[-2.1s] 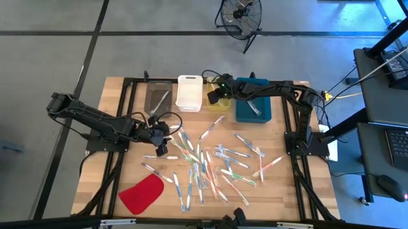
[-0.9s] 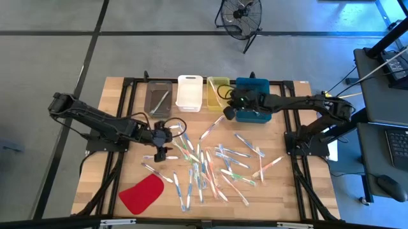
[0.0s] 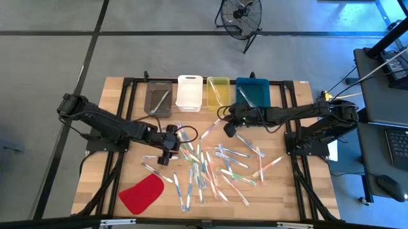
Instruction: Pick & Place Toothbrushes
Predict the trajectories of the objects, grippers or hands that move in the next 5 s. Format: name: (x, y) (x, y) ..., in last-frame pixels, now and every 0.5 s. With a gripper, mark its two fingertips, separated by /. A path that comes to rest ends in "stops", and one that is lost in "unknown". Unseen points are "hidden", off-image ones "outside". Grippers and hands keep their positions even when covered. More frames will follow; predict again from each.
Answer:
orange and white toothbrush: (185, 151) (185, 151) (186, 150) (187, 149) (188, 148) (189, 144) (197, 139) (201, 130) (207, 125) (211, 122) (211, 121)
robot's left gripper: (181, 144)/(178, 152) (180, 143)/(178, 151) (180, 142)/(178, 149) (178, 145)/(177, 147) (178, 145)/(178, 146) (179, 143)/(179, 144) (190, 140)/(190, 140) (196, 133)/(196, 134) (202, 130)/(203, 130) (208, 129)/(208, 129) (208, 126)/(208, 126)
robot's right gripper: (224, 119)/(225, 118) (224, 119)/(224, 119) (224, 120)/(225, 119) (224, 119)/(224, 119) (224, 120)/(225, 119) (224, 126)/(224, 126) (221, 136)/(221, 136) (212, 135)/(213, 134) (210, 134)/(210, 129) (208, 132)/(210, 123) (211, 127)/(212, 121)

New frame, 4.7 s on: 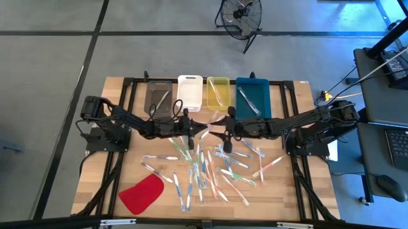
orange and white toothbrush: (211, 121) (211, 121) (211, 122) (211, 122) (211, 119) (215, 105) (219, 91) (222, 75) (219, 79) (217, 82) (216, 87)
robot's left gripper: (207, 126)/(208, 126) (208, 127)/(208, 127) (208, 128)/(208, 129) (208, 129)/(208, 129) (207, 127)/(208, 132) (201, 122)/(203, 129) (188, 125)/(189, 131) (185, 126)/(187, 132) (185, 129)/(186, 135) stops
robot's right gripper: (209, 132)/(210, 125) (209, 125)/(210, 119) (208, 124)/(209, 120) (209, 123)/(209, 122) (210, 121)/(210, 120) (213, 116)/(213, 116) (217, 97)/(217, 97) (222, 79)/(223, 79) (217, 82)/(218, 82) (217, 86)/(217, 86) (217, 91)/(218, 90)

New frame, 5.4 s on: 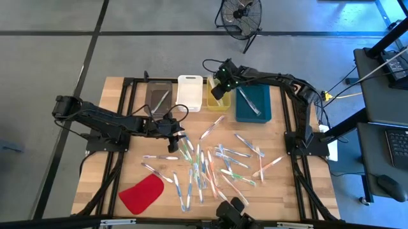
robot's left gripper: (185, 130)/(186, 136) (185, 130)/(186, 136) (185, 130)/(186, 136) (183, 131)/(184, 137) (183, 137)/(182, 144) (181, 150)/(178, 160) (183, 160)/(178, 169) (183, 167)/(178, 175) (182, 180)/(176, 188) (183, 184)/(177, 192) (182, 185)/(178, 190)
robot's right gripper: (216, 90)/(217, 89) (218, 90)/(218, 89) (217, 90)/(219, 89) (218, 91)/(221, 88) (216, 102)/(218, 99) (219, 110)/(220, 108) (224, 116)/(225, 115) (225, 126)/(226, 124) stops

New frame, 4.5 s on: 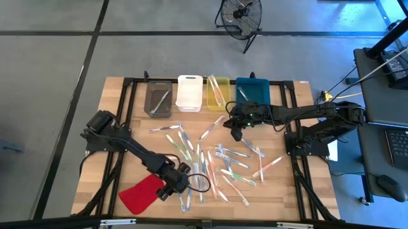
blue and white toothbrush: (179, 191) (182, 191) (181, 188) (180, 183) (185, 166) (190, 144) (192, 117) (192, 95) (191, 85) (189, 86) (190, 90)
robot's left gripper: (183, 184)/(177, 192) (182, 185)/(178, 189) (179, 185)/(178, 186) (175, 179)/(175, 180) (181, 165)/(181, 166) (187, 142)/(187, 143) (193, 117)/(193, 118) (190, 94)/(190, 95) (190, 86)/(191, 86) (188, 88)/(189, 88) (188, 91)/(188, 92)
robot's right gripper: (223, 126)/(224, 124) (223, 125)/(224, 124) (223, 126)/(224, 124) (223, 126)/(224, 124) (223, 131)/(223, 130) (226, 140)/(226, 140) (232, 147)/(232, 146) (232, 142)/(232, 142) (232, 140)/(233, 139) stops

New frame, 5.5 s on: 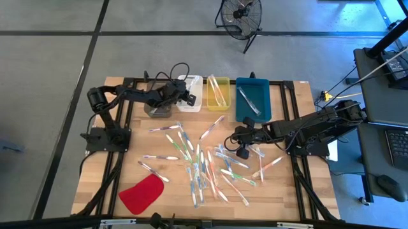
blue and white toothbrush: (249, 145) (249, 145) (249, 145) (249, 145) (249, 145) (249, 145) (249, 145) (249, 145) (249, 142) (241, 141) (234, 137)
robot's left gripper: (187, 91)/(189, 92) (189, 90)/(193, 92) (192, 88)/(195, 91) (191, 99)/(194, 103) (188, 120)/(189, 124) (189, 134)/(190, 138) (189, 134)/(190, 138) (189, 134)/(190, 138) (188, 131)/(190, 136) (188, 127)/(191, 136) (196, 127)/(199, 136)
robot's right gripper: (233, 139)/(233, 138) (233, 139)/(233, 138) (234, 142)/(234, 140) (245, 141)/(245, 141) (251, 142)/(252, 141) (250, 147)/(253, 142) (249, 149)/(253, 143) (251, 149)/(254, 145) (251, 146)/(252, 146) (244, 145)/(244, 144) (237, 136)/(238, 135)

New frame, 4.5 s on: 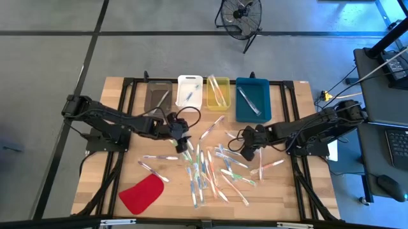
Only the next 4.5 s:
blue and white toothbrush: (241, 141) (234, 137) (228, 133) (223, 131) (220, 129) (216, 127) (215, 127) (214, 126) (200, 110) (187, 91)
robot's left gripper: (188, 127)/(191, 136) (196, 127)/(199, 136) (209, 126)/(211, 136) (214, 123)/(215, 133) (215, 122)/(215, 133) (215, 121)/(215, 128) (215, 124)/(215, 125) (215, 124)/(215, 125) (204, 108)/(204, 108) (189, 85)/(190, 86)
robot's right gripper: (244, 145)/(244, 144) (237, 136)/(238, 135) (231, 136)/(231, 135) (225, 136)/(226, 135) (218, 132)/(218, 131) (215, 131)/(215, 130) (215, 131)/(215, 129) (215, 133)/(217, 127) (220, 134)/(223, 124) (221, 134)/(223, 125)

